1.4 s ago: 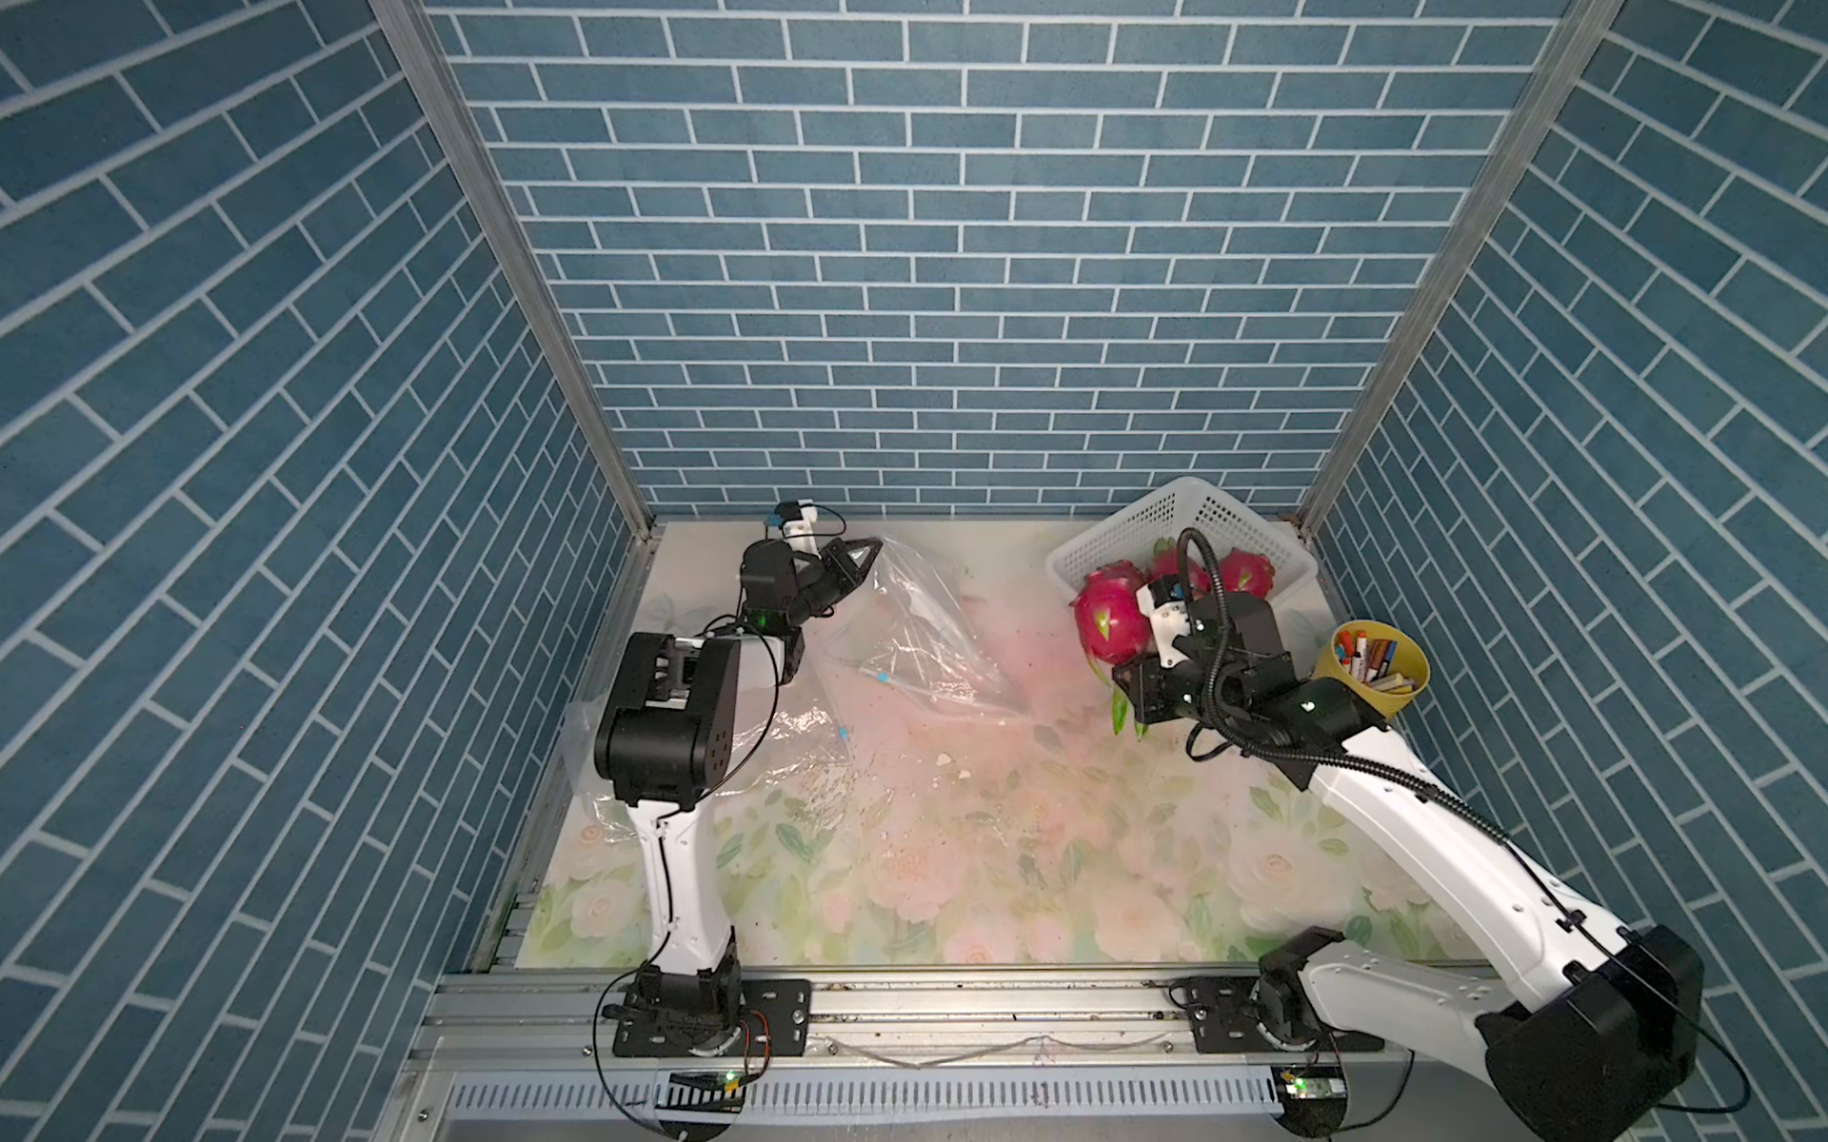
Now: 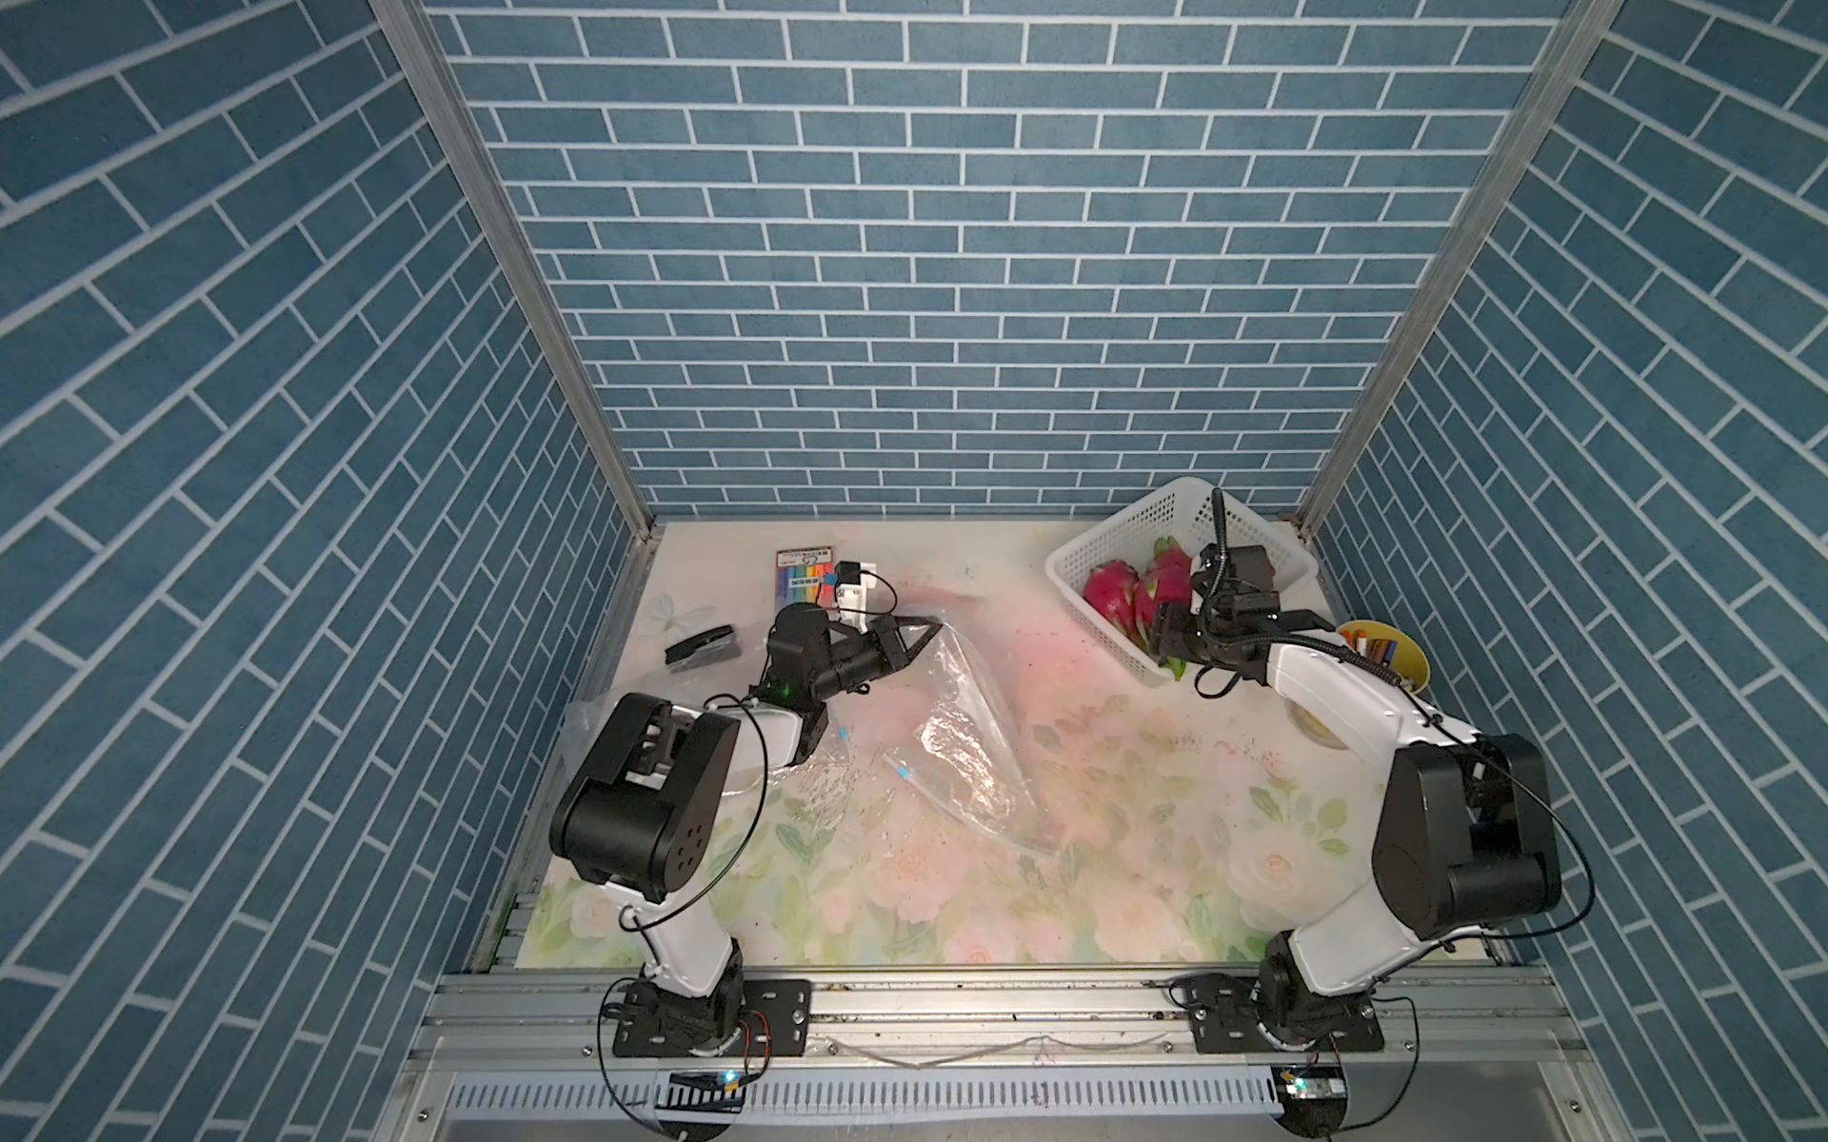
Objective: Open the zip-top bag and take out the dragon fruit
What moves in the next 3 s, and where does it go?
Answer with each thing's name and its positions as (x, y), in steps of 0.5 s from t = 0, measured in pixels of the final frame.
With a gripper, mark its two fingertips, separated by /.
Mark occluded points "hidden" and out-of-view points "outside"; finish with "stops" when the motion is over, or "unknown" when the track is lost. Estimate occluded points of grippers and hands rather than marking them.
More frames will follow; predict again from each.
clear zip-top bag: (963, 742) (971, 699) (957, 671) (931, 638) stops
robot's left gripper: (939, 623)/(939, 623) (937, 588)/(937, 588) (880, 567)/(882, 565) (819, 573)/(867, 550) (708, 655)/(779, 638) (692, 655)/(766, 640) (706, 676)/(778, 669)
robot's right gripper: (1151, 630)/(1197, 640) (1185, 621)/(1255, 635) (1209, 706)/(1282, 719) (1218, 692)/(1291, 700) (1217, 677)/(1287, 685) stops

